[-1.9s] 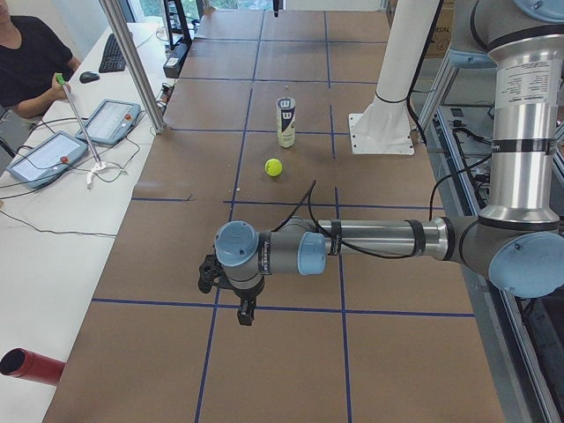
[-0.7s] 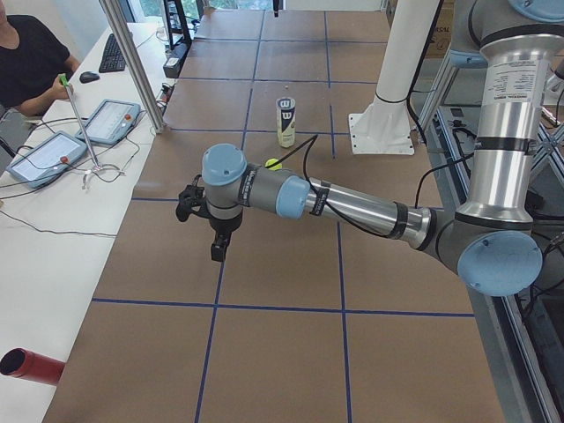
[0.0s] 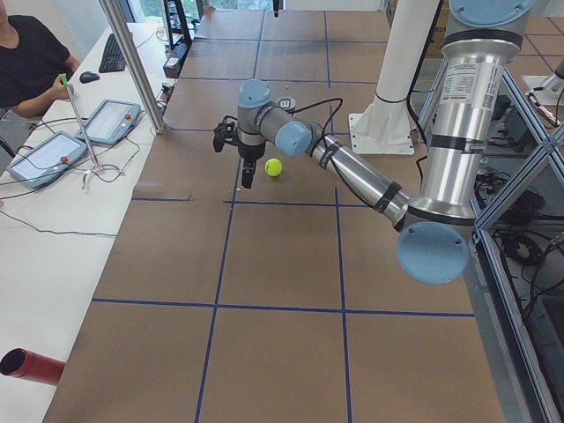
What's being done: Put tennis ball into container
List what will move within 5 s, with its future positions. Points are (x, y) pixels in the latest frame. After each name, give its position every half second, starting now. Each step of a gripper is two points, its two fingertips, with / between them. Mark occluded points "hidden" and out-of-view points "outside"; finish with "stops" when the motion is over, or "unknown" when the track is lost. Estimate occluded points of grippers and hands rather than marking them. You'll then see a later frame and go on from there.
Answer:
yellow tennis ball: (273, 167) (273, 167) (273, 167) (273, 167) (273, 167) (273, 167) (273, 167) (272, 164) (268, 148) (267, 115) (271, 104)
robot's left gripper: (247, 189)/(253, 167) (256, 169)/(261, 150) (261, 165)/(265, 148) (271, 170)/(274, 153) (273, 174)/(275, 158) (274, 176)/(276, 160) (274, 177)/(276, 161) (274, 175)/(276, 163) (268, 157)/(270, 146) (266, 124)/(268, 114) (277, 98)/(276, 87)

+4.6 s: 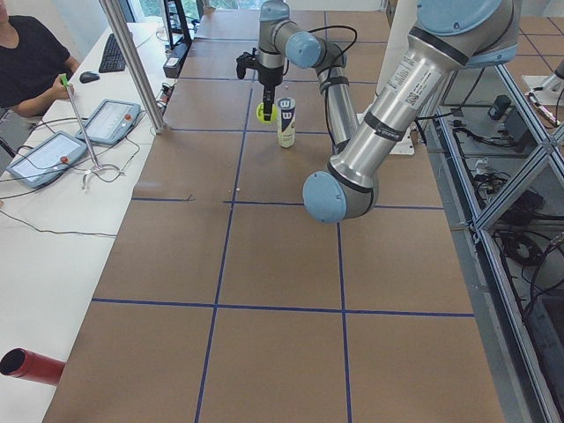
yellow tennis ball: (267, 112) (272, 103) (277, 95) (281, 89) (284, 92) (285, 97) (285, 104) (285, 108) stops
robot's left gripper: (267, 121)/(269, 110) (278, 95)/(277, 85) (284, 91)/(283, 82) (283, 97)/(281, 87) (285, 101)/(284, 91) (288, 102)/(287, 92) (288, 102)/(287, 87) (290, 98)/(289, 82) (268, 109)/(273, 93) (230, 144)/(242, 128) (227, 223)/(241, 200)

